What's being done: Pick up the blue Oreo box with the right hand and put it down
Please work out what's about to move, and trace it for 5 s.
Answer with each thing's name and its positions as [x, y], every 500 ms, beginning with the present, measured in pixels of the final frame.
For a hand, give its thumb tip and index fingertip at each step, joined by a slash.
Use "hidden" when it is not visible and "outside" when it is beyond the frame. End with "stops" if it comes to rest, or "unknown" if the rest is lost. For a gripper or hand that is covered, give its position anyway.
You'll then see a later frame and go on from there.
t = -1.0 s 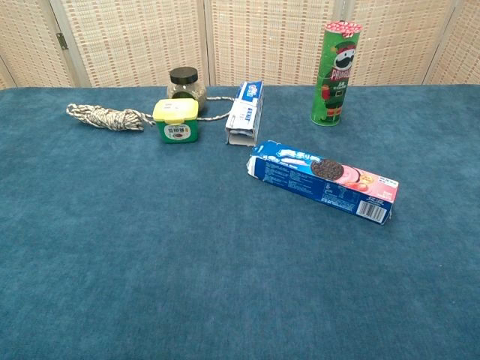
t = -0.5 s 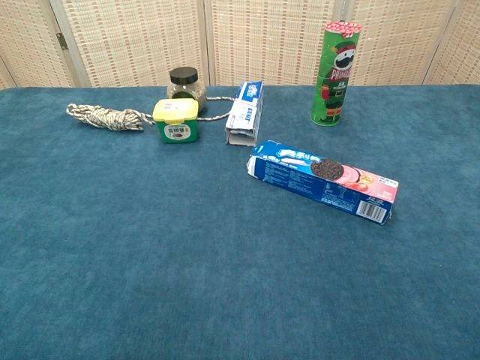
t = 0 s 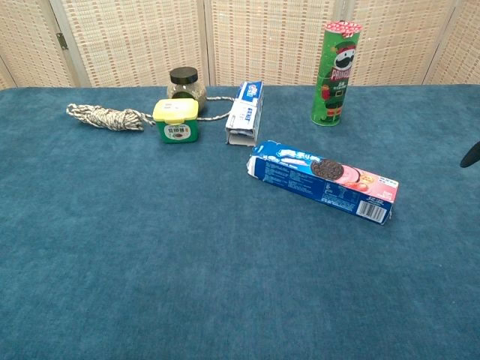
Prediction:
blue and pink Oreo box: [323, 182] [323, 182] [323, 182] [323, 182] [328, 182] [360, 170] [414, 149] [463, 130] [478, 100] [446, 102] [383, 156]
blue cookie packet with dark seam: hidden hidden hidden hidden hidden hidden hidden [417, 160] [419, 170] [421, 174] [421, 174]
right robot hand: [478, 220]/[461, 165] [437, 215]/[433, 166] [400, 212]/[401, 172] [383, 210]/[385, 174] [381, 209]/[387, 179] [421, 184]/[419, 152] outside outside outside outside [437, 168]/[423, 139]

